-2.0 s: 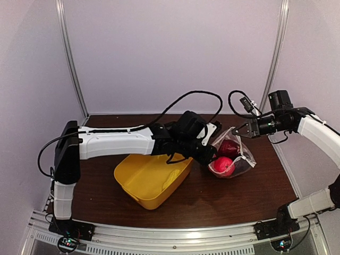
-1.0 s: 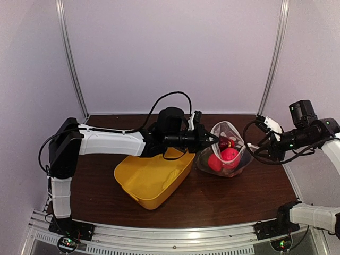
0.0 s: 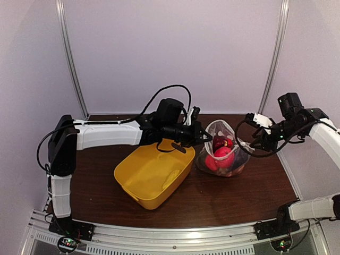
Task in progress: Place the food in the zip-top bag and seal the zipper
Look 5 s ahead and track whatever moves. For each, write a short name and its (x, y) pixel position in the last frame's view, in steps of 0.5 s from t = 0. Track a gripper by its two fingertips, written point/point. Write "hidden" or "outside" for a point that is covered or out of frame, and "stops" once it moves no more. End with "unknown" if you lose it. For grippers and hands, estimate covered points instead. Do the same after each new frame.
zip-top bag of toy food: (223, 151) (223, 151) (223, 151) (223, 150) (222, 136) (240, 157) (228, 158) (227, 165) stops
robot's left gripper: (212, 139)/(212, 139) (211, 139)/(211, 139) (212, 139)/(212, 139) (210, 139)/(210, 139) (196, 115)/(196, 115) (192, 107)/(202, 117) (229, 124)/(233, 140) (241, 127)/(245, 137) (242, 135)/(244, 139) (242, 136)/(244, 140) (241, 138)/(242, 139)
robot's right gripper: (251, 146)/(253, 137) (251, 147)/(253, 136) (247, 149)/(248, 141) (246, 145)/(246, 145) (252, 124)/(252, 123) (250, 133)/(250, 133) (252, 133)/(252, 133) (248, 140)/(248, 140) (247, 140)/(247, 140) stops

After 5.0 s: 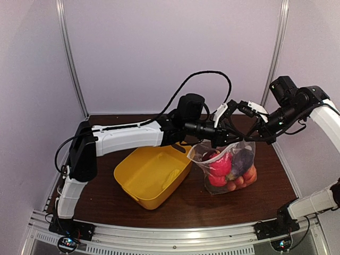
zip-top bag of toy food: (225, 166) (224, 164) (221, 161) (230, 163) (232, 166) (233, 166) (234, 167) (243, 162) (251, 158) (244, 181) (243, 183)
robot's left gripper: (241, 138)/(242, 139) (236, 139)/(236, 141) (228, 137)/(229, 138) (216, 133)/(220, 140) (201, 146)/(208, 157) (203, 147)/(209, 161) (200, 150)/(205, 165) (211, 152)/(211, 152) (234, 158)/(234, 158) (224, 177)/(224, 177) (227, 167)/(227, 167)
robot's right gripper: (246, 139)/(246, 139) (246, 138)/(246, 137) (249, 134)/(249, 133) (252, 140)/(252, 140) (255, 143)/(255, 143) (256, 144)/(256, 144) (257, 144)/(257, 144) (256, 137)/(256, 137) (258, 112)/(261, 109) (235, 151)/(240, 136) (229, 158)/(236, 144)

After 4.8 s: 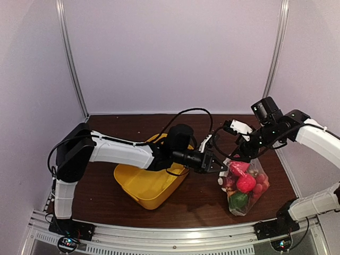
zip-top bag of toy food: (243, 184) (242, 182) (241, 181) (241, 170) (212, 151) (213, 172) (224, 173) (221, 174) (212, 178) stops
robot's left gripper: (226, 169)/(226, 169) (226, 168)/(226, 168) (227, 165)/(227, 165) (225, 162)/(225, 162) (235, 118)/(235, 118) (239, 172)/(239, 172) (242, 150)/(242, 150) (216, 173)/(216, 173) (202, 175)/(202, 175) (197, 174)/(197, 174) (195, 168)/(195, 168)
robot's right gripper: (230, 158)/(236, 143) (236, 152)/(243, 137) (236, 167)/(243, 147) (241, 151)/(252, 139) (260, 127)/(272, 116) (259, 143)/(264, 129) (260, 140)/(265, 125) (262, 149)/(263, 132) (243, 159)/(240, 143) (235, 159)/(232, 146) (231, 155)/(231, 155)

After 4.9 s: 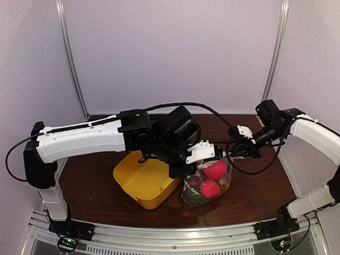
zip-top bag of toy food: (208, 179) (220, 177) (221, 177) (223, 174) (224, 172) stops
robot's left gripper: (195, 169)/(195, 169) (195, 143)/(200, 164) (227, 143)/(236, 156) (229, 142)/(234, 150) (228, 147)/(232, 154) (229, 150)/(231, 152) (225, 154)/(226, 155) (220, 149)/(226, 158) (232, 142)/(236, 148) (233, 144)/(236, 149) (233, 149)/(234, 151)
robot's right gripper: (230, 156)/(230, 153) (236, 145)/(236, 145) (242, 150)/(242, 149) (242, 147)/(242, 147) (241, 147)/(240, 147) (241, 147)/(241, 147) (244, 148)/(244, 148) stops

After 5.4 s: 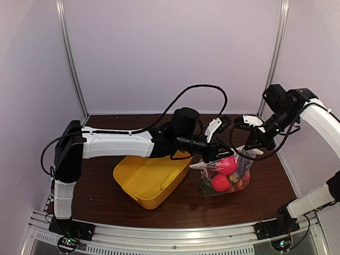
zip-top bag of toy food: (226, 171) (227, 171) (227, 171) (227, 172) (226, 171) (226, 171) (227, 172) (229, 172) (232, 172) (235, 157) (229, 141)
robot's left gripper: (231, 152)/(232, 154) (221, 153)/(225, 158) (231, 144)/(235, 149) (233, 146)/(237, 151) (234, 151)/(235, 152) (232, 151)/(233, 151) (226, 154)/(227, 154) (217, 159)/(217, 160) (213, 160)/(213, 161) (199, 155)/(208, 166) (181, 129)/(194, 141)
robot's right gripper: (246, 148)/(246, 148) (249, 148)/(249, 148) (248, 148)/(248, 148) (247, 148)/(247, 148) (247, 148)/(247, 148) (247, 147)/(247, 147) (247, 147)/(247, 147) (252, 145)/(252, 145) (252, 145)/(252, 145) (252, 131)/(252, 131) (247, 124)/(247, 124)

